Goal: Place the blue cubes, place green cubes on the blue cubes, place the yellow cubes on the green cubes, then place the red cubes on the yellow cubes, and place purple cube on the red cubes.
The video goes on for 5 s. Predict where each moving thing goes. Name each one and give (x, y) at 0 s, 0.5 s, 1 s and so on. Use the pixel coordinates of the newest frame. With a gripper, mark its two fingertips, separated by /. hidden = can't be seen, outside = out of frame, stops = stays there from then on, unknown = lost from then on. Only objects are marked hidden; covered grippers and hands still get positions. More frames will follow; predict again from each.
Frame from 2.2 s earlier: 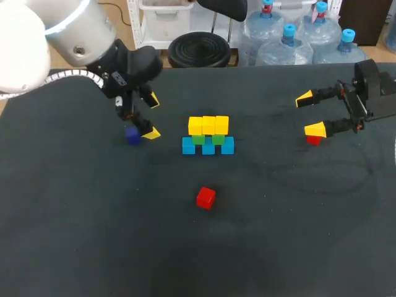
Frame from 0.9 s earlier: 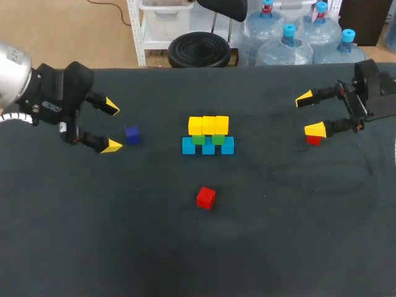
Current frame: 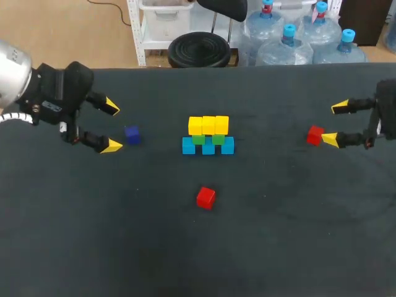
red cube: (315, 135) (315, 135) (315, 135) (315, 135) (315, 135) (310, 132) (300, 114) (274, 107) (244, 103) (223, 112) (218, 112)
robot's right gripper: (324, 137)/(333, 111) (321, 142)/(330, 118) (316, 142)/(326, 120) (316, 142)/(323, 127) (316, 141)/(322, 130) (313, 136)/(316, 128) (305, 119)/(304, 110) (274, 102)/(272, 94) (247, 106)/(245, 96) (226, 115)/(224, 106) (221, 115)/(220, 106)

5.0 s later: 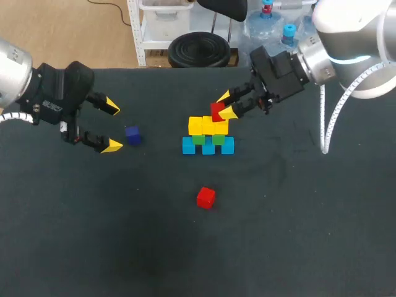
robot's right gripper: (221, 115)/(220, 106) (218, 117)/(217, 108) (220, 117)/(220, 108) (219, 117)/(219, 108) (219, 118)/(219, 108) (219, 118)/(218, 109) (218, 118)/(218, 109) (218, 118)/(218, 108) (219, 119)/(218, 102) (242, 109)/(243, 84) (289, 114)/(289, 86)

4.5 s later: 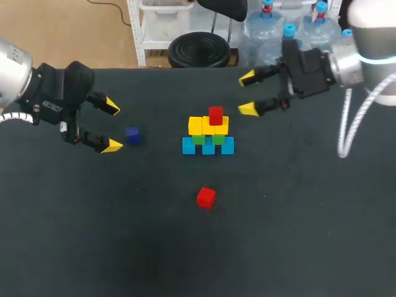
robot's left gripper: (116, 112)/(118, 145) (116, 112)/(118, 145) (116, 112)/(118, 145) (132, 121)/(129, 156) (161, 140)/(151, 176) (182, 163)/(164, 199) (198, 170)/(180, 204) (210, 177)/(193, 210) (211, 179)/(195, 210) (213, 180)/(199, 210) (209, 189)/(204, 200)
robot's right gripper: (242, 109)/(243, 84) (289, 114)/(289, 86) (313, 114)/(313, 86) stops

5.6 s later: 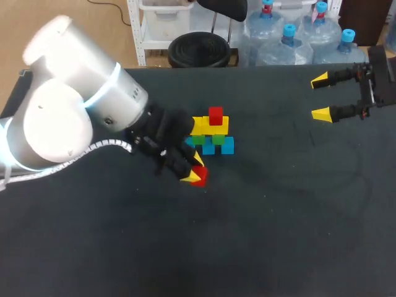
red cube: (199, 176) (177, 139) (179, 121) (186, 113) (195, 112) (196, 114) (197, 114) (199, 114) stops
robot's left gripper: (201, 168)/(198, 179) (178, 131)/(177, 143) (177, 112)/(177, 124) (185, 104)/(185, 115) (195, 103)/(195, 114) (196, 105)/(195, 115) (199, 103)/(199, 113) stops

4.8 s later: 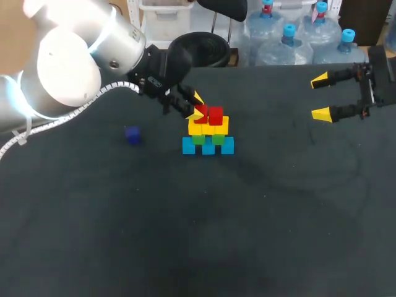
robot's left gripper: (201, 105)/(200, 115) (201, 106)/(200, 116) (201, 106)/(201, 116) (202, 106)/(201, 116) (202, 106)/(201, 116) (202, 105)/(201, 117) (202, 104)/(201, 116) (203, 95)/(202, 111) (191, 104)/(191, 105) (189, 109)/(189, 109) (192, 110)/(192, 110)

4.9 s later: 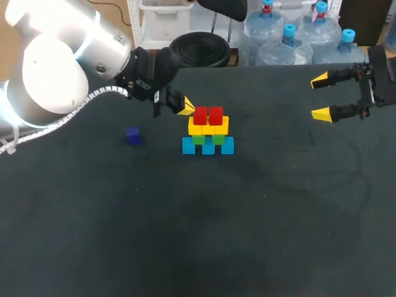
robot's left gripper: (191, 110)/(191, 110) (194, 110)/(194, 110) (195, 109)/(195, 109) (197, 109)/(197, 109) (197, 108)/(197, 108) (186, 100)/(186, 100) (162, 95)/(163, 108) (128, 98)/(136, 126) (119, 115)/(127, 141) (119, 119)/(127, 143) (125, 123)/(131, 143)

